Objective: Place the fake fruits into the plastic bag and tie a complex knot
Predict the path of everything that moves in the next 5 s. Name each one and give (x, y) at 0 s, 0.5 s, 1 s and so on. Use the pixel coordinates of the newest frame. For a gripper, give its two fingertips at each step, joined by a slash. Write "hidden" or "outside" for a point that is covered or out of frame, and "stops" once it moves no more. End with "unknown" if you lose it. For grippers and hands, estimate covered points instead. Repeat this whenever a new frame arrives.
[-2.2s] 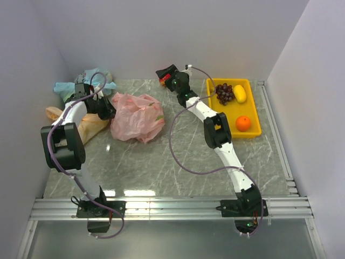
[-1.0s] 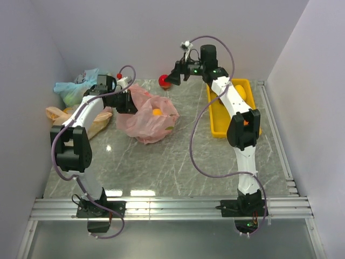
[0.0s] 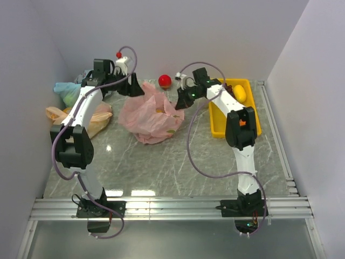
pink plastic bag: (151, 115) (173, 114) (176, 113) (176, 112) (176, 112) (175, 113) (176, 115) (176, 116) (173, 115) stops
red apple: (164, 81) (164, 81) (165, 81) (166, 80) (165, 75) (159, 63) (164, 79) (171, 109) (171, 120) (174, 121) hidden
yellow-orange round fruit: (160, 112) (181, 113) (183, 113) hidden hidden (180, 112) (183, 113) stops
robot's left gripper: (135, 91)/(144, 93) (141, 70)/(154, 72) (159, 81)/(172, 84) (162, 78)/(172, 81) (162, 78)/(169, 81) (152, 64)/(159, 66) (160, 66)/(165, 71) (167, 101)/(172, 109) (156, 93)/(165, 101) (154, 103)/(165, 107) (165, 103)/(165, 103)
robot's right gripper: (176, 109)/(176, 109) (197, 107)/(197, 107) (203, 109)/(203, 109) (203, 103)/(203, 103) (203, 102)/(203, 102) (201, 102)/(201, 102) (191, 100)/(191, 100) (191, 107)/(191, 107) (191, 106)/(191, 106) (192, 107)/(192, 107) (192, 109)/(193, 108)

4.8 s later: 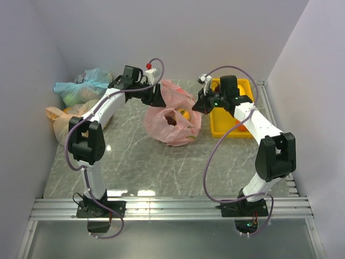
purple grape bunch: (224, 93) (224, 93) (224, 93) (224, 94) (225, 94) (221, 89) (202, 79) (186, 92) (182, 98) hidden hidden
robot's left gripper: (160, 104)/(166, 106) (164, 100)/(164, 100) (163, 98)/(163, 98) (162, 96)/(162, 96) (162, 96)/(162, 96) (162, 96)/(162, 96) (162, 95)/(162, 95) (162, 97)/(162, 97) (163, 96)/(163, 96) stops
robot's right gripper: (192, 108)/(192, 108) (200, 101)/(208, 96) (225, 76)/(236, 76) (218, 91)/(229, 91) (220, 100)/(227, 100) (220, 97)/(221, 97) (206, 76)/(207, 75) (188, 99)/(189, 98) (182, 106)/(182, 104) (194, 90)/(200, 82) (228, 84)/(242, 80)

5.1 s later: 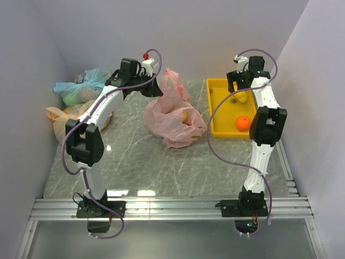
yellow mango: (240, 94) (240, 94) (233, 83) (205, 68) (174, 103) hidden hidden hidden hidden hidden (173, 113)
orange: (243, 124) (243, 124) (243, 124) (243, 124) (243, 124) (243, 124) (243, 124) (241, 123) (215, 112) (173, 102) hidden
robot's left gripper: (163, 94)/(163, 94) (162, 94)/(162, 94) (162, 94)/(162, 94) (162, 94)/(162, 94) (162, 95)/(162, 95) (162, 97)/(162, 97) (162, 102)/(162, 102) (162, 102)/(162, 102) (162, 103)/(162, 103) (161, 104)/(161, 104) (160, 107)/(160, 107)
robot's right gripper: (229, 90)/(243, 86) (231, 95)/(245, 91) (234, 98)/(243, 96) (205, 71)/(213, 65) (178, 117)/(180, 107) (215, 94)/(224, 87) (238, 115)/(252, 112) (236, 127)/(247, 126) (213, 95)/(222, 93) (168, 106)/(173, 99) (176, 118)/(181, 110)

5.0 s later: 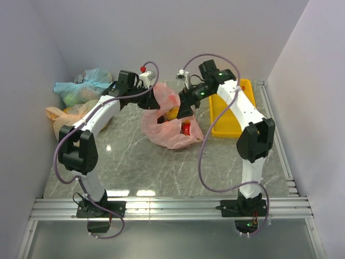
pink plastic bag: (170, 119) (170, 121) (169, 122) (166, 130) (162, 134) stops
red apple: (186, 128) (186, 128) (188, 129) (176, 123) (174, 122) stops
purple grape bunch: (172, 124) (172, 125) (170, 126) (165, 129) stops
yellow mango: (173, 113) (171, 114) (170, 115) (159, 123) stops
orange: hidden (160, 128) (159, 129) (173, 146) (177, 153) stops
yellow-orange round fruit: (185, 119) (184, 117) (181, 116) (159, 127) (154, 130) (154, 129) (155, 128) (155, 128) hidden hidden hidden
robot's left gripper: (160, 107)/(160, 107) (160, 108)/(160, 108) (157, 113)/(157, 113) (146, 132)/(149, 136) (157, 97)/(164, 106) (169, 96)/(174, 106) (174, 94)/(179, 103) (179, 87)/(182, 96) (185, 95)/(185, 97) (182, 101)/(182, 101) (180, 98)/(180, 98)
robot's right gripper: (177, 117)/(182, 109) (190, 123)/(193, 114) (180, 127)/(180, 127) (187, 95)/(187, 95) (181, 109)/(181, 108) (187, 107)/(188, 102) (189, 101)/(190, 98) (185, 97)/(185, 97) (178, 99)/(178, 99) (195, 106)/(197, 95) (193, 105)/(196, 90)

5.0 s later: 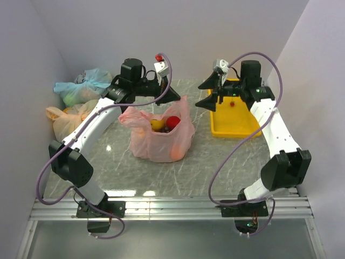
pink plastic bag: (160, 133) (160, 133) (163, 137) (161, 135) (160, 134) (161, 135) (162, 136) (167, 137) (172, 138) stops
purple grape bunch: (165, 131) (165, 131) (169, 133) (168, 132) hidden (164, 133) (166, 134) hidden hidden hidden (176, 135)
yellow mango: (157, 124) (157, 124) (159, 127) (160, 126) (160, 126) (161, 128) hidden hidden hidden (169, 128) (168, 129)
orange: (177, 153) (177, 153) (174, 155) (175, 155) (176, 155) (176, 155) (177, 156) (181, 157) (184, 158) stops
robot's left gripper: (180, 98)/(180, 98) (180, 97)/(180, 97) (178, 89)/(178, 89) (172, 94)/(178, 105) (179, 104)/(179, 104) (178, 101)/(178, 101) (162, 88)/(168, 95) (135, 111)/(144, 121) (140, 119)/(147, 133) (140, 117)/(140, 117) (141, 124)/(141, 124)
robot's right gripper: (195, 104)/(197, 89) (175, 105)/(176, 96) (174, 126)/(174, 124) (174, 115)/(174, 115) (172, 115)/(173, 112) (170, 124)/(170, 121) (177, 133)/(177, 133) (186, 139)/(186, 139) (186, 139)/(186, 139) (188, 135)/(188, 135) (186, 127)/(192, 117)

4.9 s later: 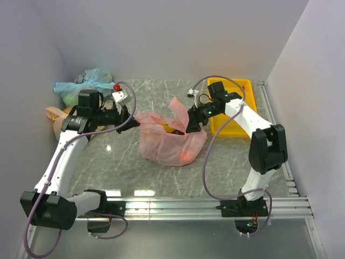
purple grape bunch: (176, 134) (177, 135) (177, 135) (176, 135) (173, 139) stops
robot's left gripper: (140, 123)/(140, 123) (144, 124)/(144, 124) (145, 123)/(145, 123) (145, 120)/(145, 120) (145, 120)/(145, 120) (139, 118)/(143, 122) (133, 130)/(144, 139) (149, 126)/(151, 127) (149, 126)/(149, 126) (150, 126)/(150, 126) (152, 124)/(152, 124)
robot's right gripper: (186, 131)/(191, 124) (172, 117)/(175, 99) (144, 130)/(144, 112) (141, 126)/(141, 125) (144, 138)/(144, 133) (147, 139)/(147, 139) (148, 141)/(148, 141) (147, 140)/(147, 140) (151, 139)/(154, 126) (180, 112)/(188, 100) (187, 123)/(192, 118)

